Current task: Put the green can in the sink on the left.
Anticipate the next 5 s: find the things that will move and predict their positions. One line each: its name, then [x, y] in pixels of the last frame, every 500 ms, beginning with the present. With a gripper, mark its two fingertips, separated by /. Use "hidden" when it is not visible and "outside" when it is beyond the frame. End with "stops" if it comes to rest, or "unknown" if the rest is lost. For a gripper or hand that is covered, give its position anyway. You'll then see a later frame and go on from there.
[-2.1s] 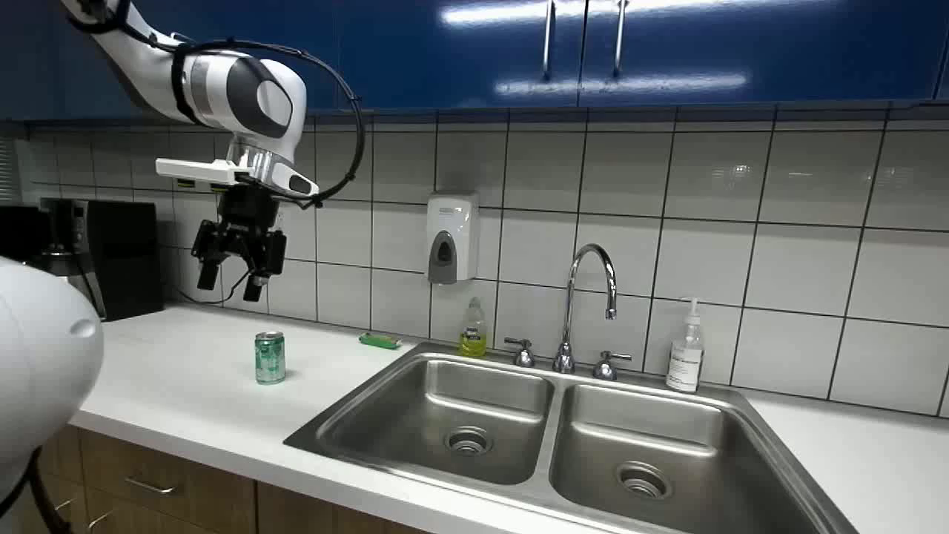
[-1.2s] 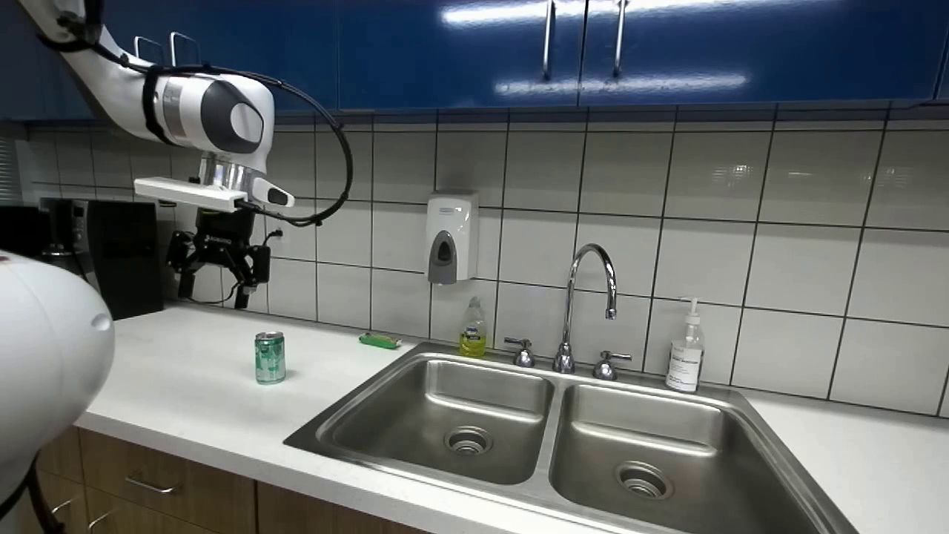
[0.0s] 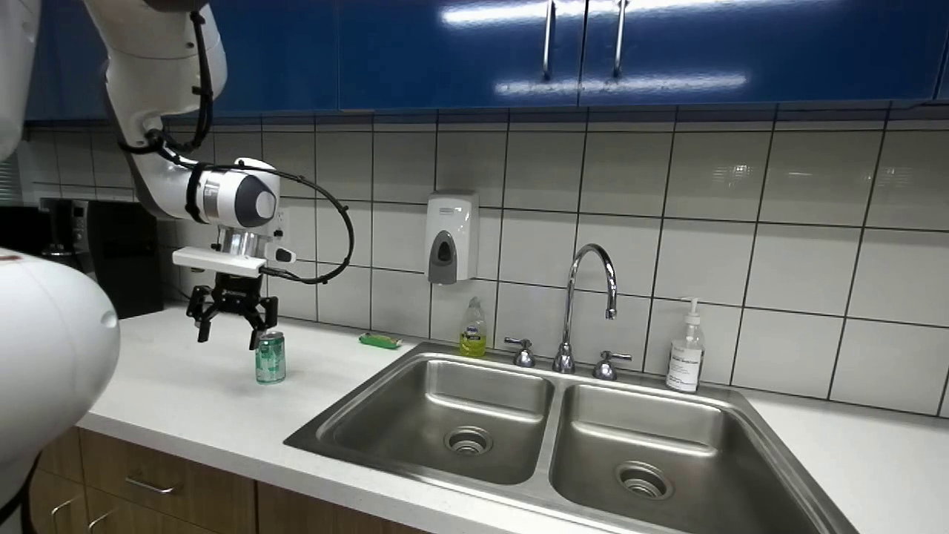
green can: [270, 357] [270, 357] [270, 357] [270, 357] [270, 357] [270, 357] [269, 352] [269, 345] [275, 337] [295, 333] [329, 338]
gripper: [253, 348]/[205, 342] [261, 346]/[216, 339] [280, 346]/[238, 340] [285, 345]/[243, 339] [288, 349]/[248, 343] [290, 352]/[250, 346] [284, 355]/[257, 351] [283, 352]/[256, 347] [284, 329]/[258, 325] [305, 330]/[280, 326] [339, 335]/[315, 330]

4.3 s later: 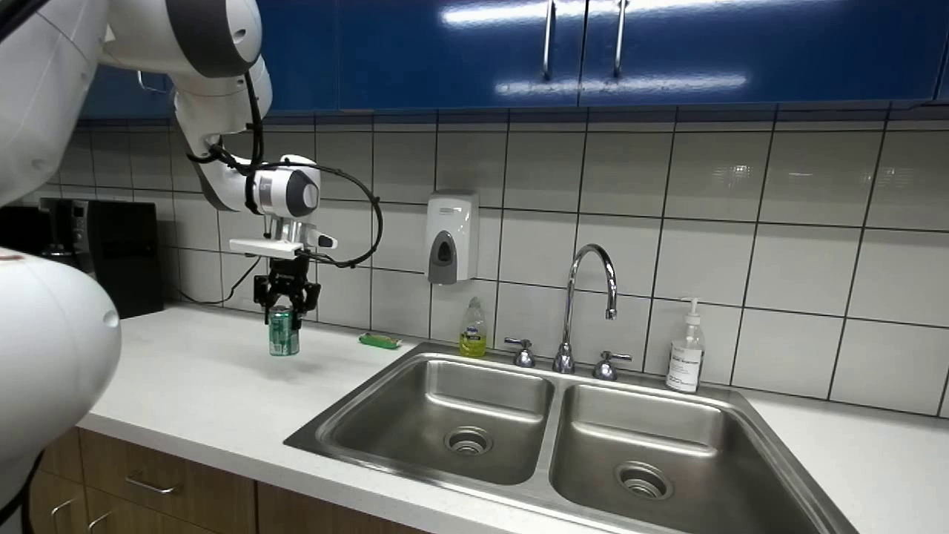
green can: [283, 331] [317, 336] [351, 342] [396, 365] [442, 391] [461, 418] [466, 436] [469, 447] stops
gripper: [296, 329]/[271, 325] [327, 334]/[303, 329] [361, 339]/[339, 333] [406, 354]/[387, 344] [452, 393]/[436, 380] [468, 422]/[453, 407] [473, 441]/[458, 426] [476, 452]/[461, 436] [482, 449]/[461, 428] [488, 407]/[464, 386] [462, 384]/[429, 369]

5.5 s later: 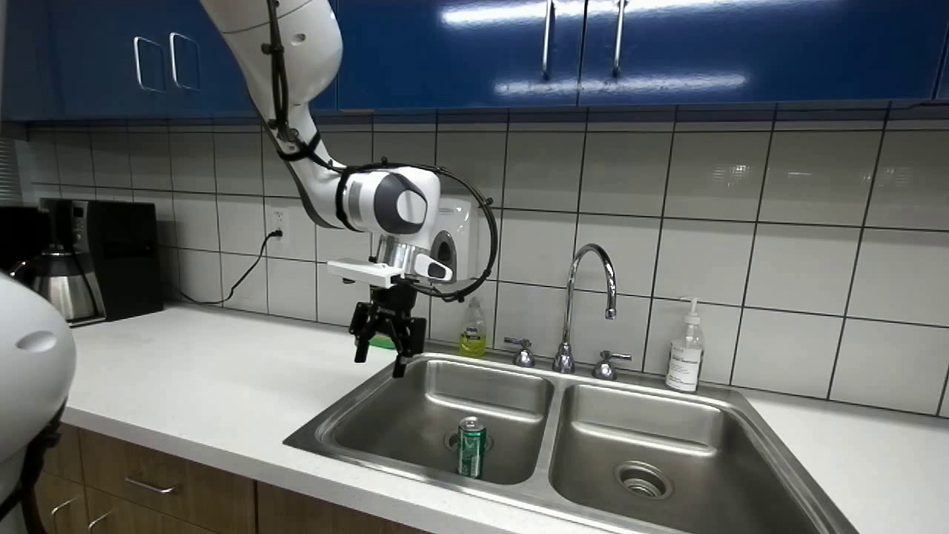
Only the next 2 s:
gripper: [398, 378]/[360, 364] [354, 377]/[313, 363] stops

